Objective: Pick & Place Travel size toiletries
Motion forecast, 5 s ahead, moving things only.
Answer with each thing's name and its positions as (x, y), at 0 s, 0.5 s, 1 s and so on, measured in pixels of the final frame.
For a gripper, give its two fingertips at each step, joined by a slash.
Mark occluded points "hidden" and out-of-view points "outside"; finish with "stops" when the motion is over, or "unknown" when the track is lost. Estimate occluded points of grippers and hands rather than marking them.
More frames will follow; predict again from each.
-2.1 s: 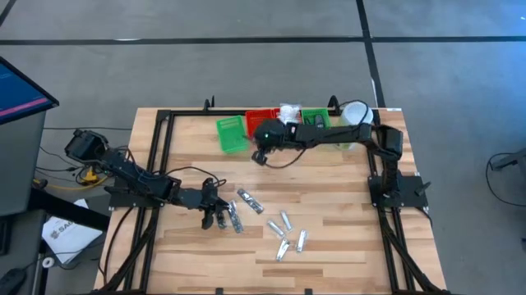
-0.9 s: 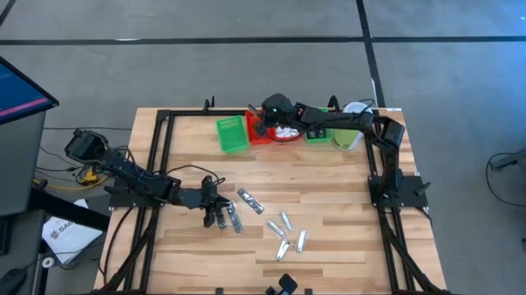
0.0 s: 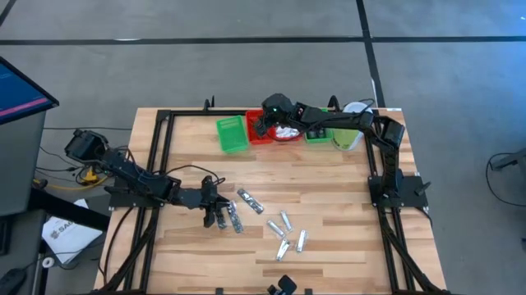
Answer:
robot's left gripper: (229, 202)/(230, 204) (229, 202)/(230, 205) (230, 199)/(231, 202) (233, 198)/(234, 200) (235, 192)/(236, 198) (239, 188)/(239, 196) (241, 189)/(242, 195) (241, 191)/(241, 191) stops
robot's right gripper: (258, 116)/(263, 112) (248, 143)/(251, 138) (250, 183)/(252, 177) (252, 201)/(254, 194) (253, 201)/(255, 195) (253, 201)/(255, 194) (255, 201)/(257, 194) (261, 206)/(263, 199) (259, 212)/(261, 204) (257, 212)/(259, 205) (258, 207)/(258, 206)

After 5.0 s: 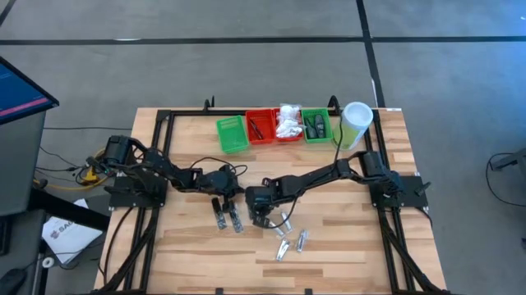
robot's left gripper: (243, 193)/(243, 193) (246, 192)/(246, 192) (249, 190)/(248, 196) (254, 189)/(254, 198) (255, 188)/(253, 196) (256, 185)/(254, 194) (257, 190)/(254, 198) (256, 191)/(256, 193) (256, 192)/(256, 192) stops
robot's right gripper: (258, 207)/(258, 206) (260, 199)/(260, 199) (263, 201)/(263, 198) (262, 203)/(264, 195) (262, 204)/(264, 195) (262, 204)/(265, 195) (263, 204)/(265, 195) (267, 201)/(269, 193) (271, 197)/(273, 188) (274, 202)/(276, 194) (273, 198)/(273, 198)

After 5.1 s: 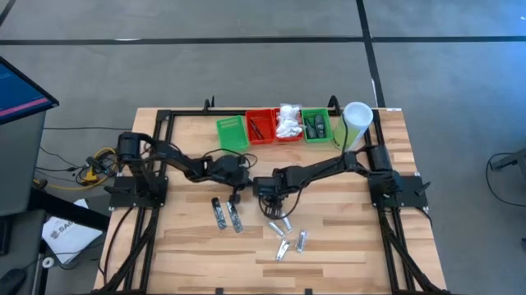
robot's left gripper: (255, 185)/(255, 185) (248, 186)/(248, 186) (245, 192)/(245, 192) (247, 194)/(247, 194) (238, 196)/(238, 196) (237, 196)/(237, 196) (237, 196)/(237, 196) (231, 199)/(231, 199) (223, 213)/(222, 219) (225, 205)/(222, 219) (229, 199)/(226, 213)
robot's right gripper: (272, 200)/(272, 200) (267, 193)/(267, 193) (270, 163)/(270, 163) (266, 134)/(266, 134) (265, 117)/(265, 117) (261, 118)/(261, 118) (260, 122)/(262, 119) (252, 135)/(254, 131) (259, 163)/(260, 158) (260, 190)/(260, 185) (259, 201)/(259, 196)

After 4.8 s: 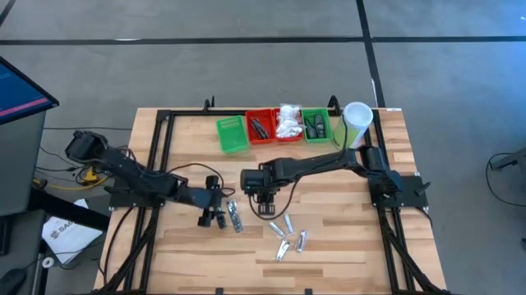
robot's left gripper: (228, 198)/(225, 212) (231, 198)/(228, 211) (238, 203)/(234, 216) (240, 209)/(234, 222) (242, 211)/(236, 223) (242, 187)/(245, 195) (247, 190)/(247, 200) (246, 189)/(243, 202) (245, 185)/(241, 197) (246, 189)/(242, 200) (247, 191)/(243, 201)

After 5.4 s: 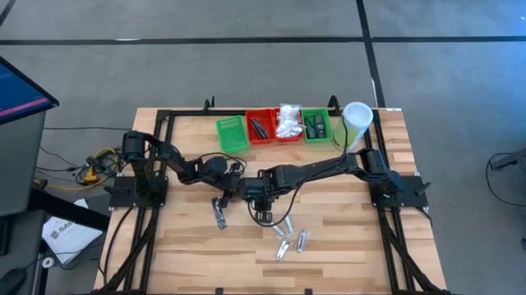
robot's left gripper: (245, 192)/(243, 198) (244, 195)/(244, 195) (245, 194)/(245, 194) (245, 196)/(245, 196) (247, 194)/(247, 194) (247, 189)/(247, 189) (235, 183)/(235, 183) (231, 188)/(231, 188) stops
robot's right gripper: (257, 205)/(258, 199) (258, 205)/(259, 199) (261, 210)/(264, 197) (259, 201)/(261, 195) (260, 199)/(260, 199) (264, 195)/(264, 195) (267, 182)/(267, 182) (268, 155)/(268, 155) (263, 134)/(263, 134) (264, 128)/(264, 128) (262, 125)/(263, 124)

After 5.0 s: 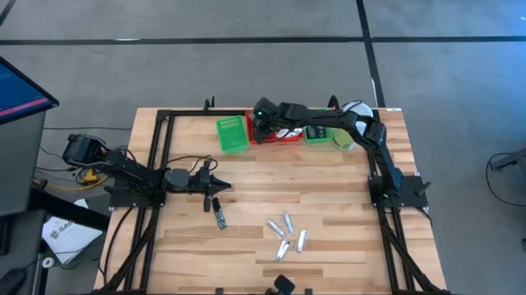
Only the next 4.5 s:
robot's right gripper: (262, 125)/(263, 124) (255, 141)/(257, 137) (260, 190)/(261, 185) (283, 216)/(285, 211) (285, 218)/(287, 213) (283, 217)/(288, 210) (277, 223)/(282, 215) (287, 222)/(290, 216) (290, 221)/(291, 218) (283, 210)/(283, 208)

